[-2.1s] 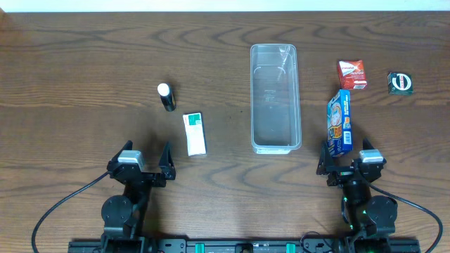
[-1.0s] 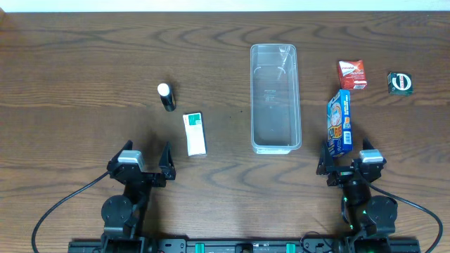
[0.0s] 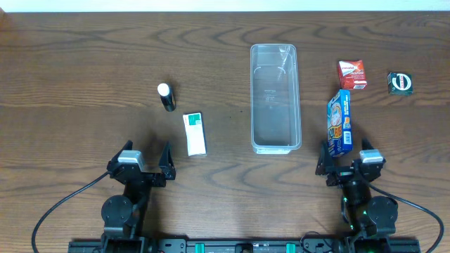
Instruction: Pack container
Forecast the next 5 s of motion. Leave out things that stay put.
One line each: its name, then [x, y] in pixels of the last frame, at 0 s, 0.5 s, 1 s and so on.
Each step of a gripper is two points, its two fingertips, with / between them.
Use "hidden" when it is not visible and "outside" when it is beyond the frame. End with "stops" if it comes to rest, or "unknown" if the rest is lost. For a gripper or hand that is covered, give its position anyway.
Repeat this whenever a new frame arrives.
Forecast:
blue KoolFever box: [340, 123] [340, 123] [340, 123] [340, 123] [340, 123] [340, 123] [338, 123] [334, 112] [330, 91] [298, 77] [274, 91]
robot's right gripper: [324, 142]/[361, 139] [304, 155]/[334, 135] [322, 130]/[361, 118] [326, 99]/[363, 98] [332, 107]/[367, 108] [325, 117]/[353, 118] [333, 116]/[340, 117] [335, 117]/[338, 117] [328, 80]/[330, 80] [294, 66]/[295, 66] [272, 74]/[281, 77]

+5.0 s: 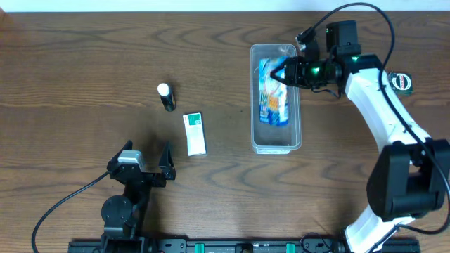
red and white medicine box: hidden hidden hidden [352, 74] [352, 74] [352, 74] [352, 74] [352, 74] [353, 73] [354, 70] [325, 86]
robot's right gripper: [272, 74]/[281, 77] [270, 73]/[281, 76] [271, 84]/[290, 85] [347, 60]/[376, 65] [349, 74]/[381, 72] [344, 77]/[374, 75] [341, 75]/[370, 73] [336, 79]/[362, 77] [341, 80]/[361, 79] [342, 71]/[363, 72] [297, 67]/[321, 67]

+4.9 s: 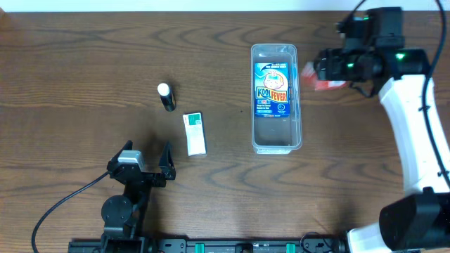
red and white medicine box: [323, 76] [332, 125] [334, 135] stops
robot's right gripper: [311, 65]/[335, 65] [271, 78]/[296, 77] [337, 92]/[374, 92] [340, 94]/[374, 82] [334, 134]/[356, 112] [331, 120]/[361, 112] [336, 122]/[366, 139] [328, 123]/[358, 138] [327, 124]/[357, 139] [326, 123]/[356, 139] [322, 132]/[351, 146]

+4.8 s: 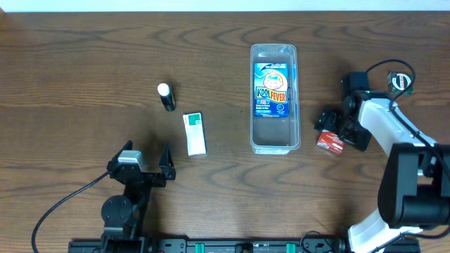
red and white medicine box: [334, 135] [335, 137] [338, 131] [308, 99] [280, 77] [272, 86] stops
robot's right gripper: [323, 130]/[352, 144] [325, 133]/[346, 143] [328, 126]/[348, 136] [314, 75]/[336, 85] [265, 77]/[287, 80] [261, 85]/[284, 86] [264, 80]/[294, 79] [330, 32]/[370, 32] [397, 55]/[435, 60] [402, 69]/[437, 70] [391, 76]/[423, 77]

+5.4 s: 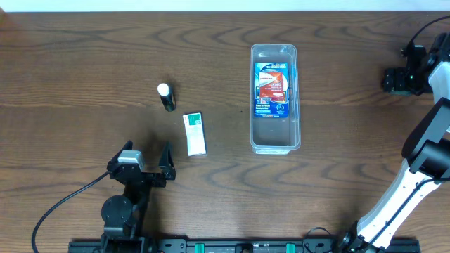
small dark green box with white ring: [400, 83] [400, 83] [398, 84] [397, 85] [393, 65] [342, 58] [281, 56] [278, 64] [276, 71] [276, 75] [275, 79]
robot's right gripper: [385, 83]/[415, 84] [382, 85]/[412, 86] [384, 84]/[409, 86] [387, 84]/[406, 86] [388, 62]/[405, 66] [328, 52]/[343, 54] [271, 60]/[288, 60] [264, 71]/[284, 71] [267, 76]/[286, 76] [266, 77]/[285, 77] [265, 83]/[283, 84]

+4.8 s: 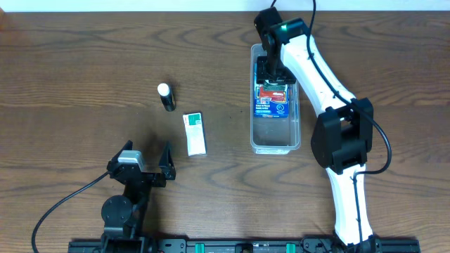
robot's left gripper: [132, 142]/[167, 143] [132, 142]/[167, 143] [132, 142]/[167, 143] [132, 142]/[167, 143] [132, 142]/[167, 143] [132, 142]/[167, 143] [132, 142]/[167, 143] [132, 142]/[167, 143] [132, 142]/[167, 143] [133, 142]/[168, 143] [150, 148]/[183, 156]
robot's right gripper: [265, 82]/[283, 82] [262, 84]/[285, 85] [261, 63]/[292, 63] [328, 44]/[364, 54] [362, 64]/[395, 78] [362, 68]/[395, 83] stops

